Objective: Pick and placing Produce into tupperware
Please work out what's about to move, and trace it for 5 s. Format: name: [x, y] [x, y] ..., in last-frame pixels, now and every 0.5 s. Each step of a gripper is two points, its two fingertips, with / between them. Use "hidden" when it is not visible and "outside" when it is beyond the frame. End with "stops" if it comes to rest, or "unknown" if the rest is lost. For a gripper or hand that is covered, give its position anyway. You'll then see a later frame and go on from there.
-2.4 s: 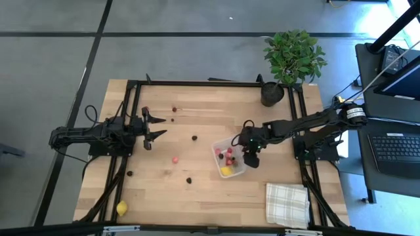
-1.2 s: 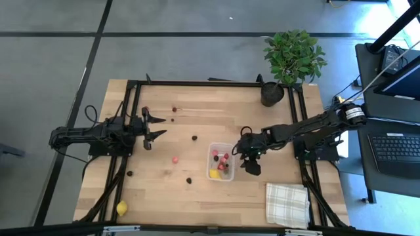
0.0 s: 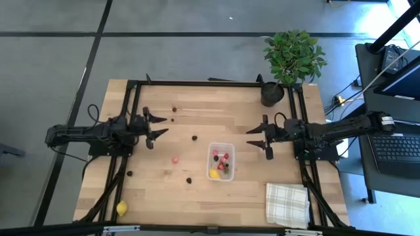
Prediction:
blackberry: [194, 138] [194, 138] [194, 138] [194, 138] [194, 138] [194, 138] [199, 141] [208, 147] [217, 152] hidden [221, 155]
robot's left gripper: [167, 120]/[169, 129] [182, 122]/[183, 131] [195, 128]/[196, 136] [197, 133]/[198, 141] [196, 134]/[197, 142] [196, 135]/[196, 140] [196, 135]/[196, 139] [209, 133]/[209, 137] [219, 149]/[218, 153] [219, 155]/[218, 159] [219, 153]/[217, 160]

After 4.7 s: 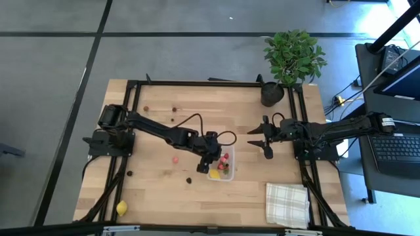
robot's left gripper: [219, 155]/[218, 159] [218, 152]/[216, 160] [197, 144]/[196, 153] [178, 148]/[178, 156] [177, 153]/[178, 161] [175, 154]/[177, 162] [174, 154]/[176, 162] [173, 156]/[175, 161] [186, 155]/[186, 158] [207, 146]/[207, 150] [219, 150]/[218, 154]

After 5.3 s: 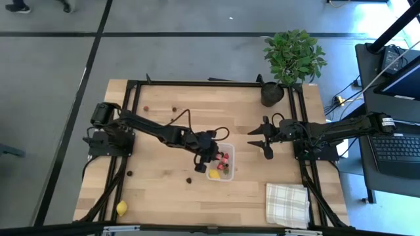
robot's left gripper: [221, 155]/[220, 158] [221, 157]/[220, 160] [221, 156]/[220, 160] [221, 156]/[220, 160] [221, 154]/[220, 161] [204, 157]/[201, 165] [194, 171]/[190, 178] [193, 173]/[190, 180] [193, 176]/[189, 183] stops

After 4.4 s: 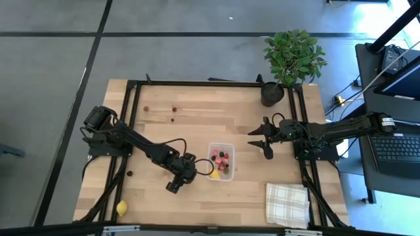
robot's left gripper: [192, 176]/[189, 183] [192, 178]/[189, 184] [192, 179]/[189, 184] [193, 180]/[191, 184] [198, 160]/[197, 164] [213, 149]/[212, 154] [220, 150]/[219, 154] [222, 154]/[221, 158] stops

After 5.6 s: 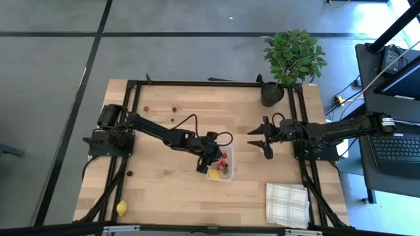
robot's left gripper: [221, 153]/[219, 160] [213, 144]/[211, 154] [179, 148]/[178, 158] [165, 164]/[165, 173] [146, 163]/[149, 171] [136, 167]/[141, 174] [135, 167]/[139, 174] [138, 169]/[140, 171] [139, 170]/[139, 170] [151, 171]/[151, 171] [198, 163]/[198, 163]

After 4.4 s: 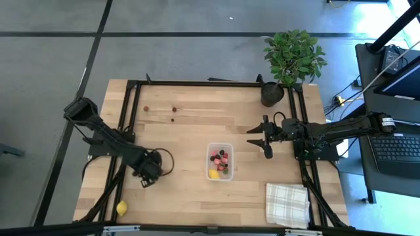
blackberry: [135, 174] hidden [217, 157] [222, 158] [222, 160] [222, 160] [220, 162] stops
robot's left gripper: [145, 171]/[145, 171] [188, 167]/[188, 167] [220, 157]/[220, 157] [225, 159]/[225, 159] [225, 161]/[225, 161] [225, 160]/[225, 161] [226, 159]/[225, 162] [222, 156]/[220, 162] [192, 157]/[191, 164] [170, 160]/[172, 171] [144, 174]/[153, 181]

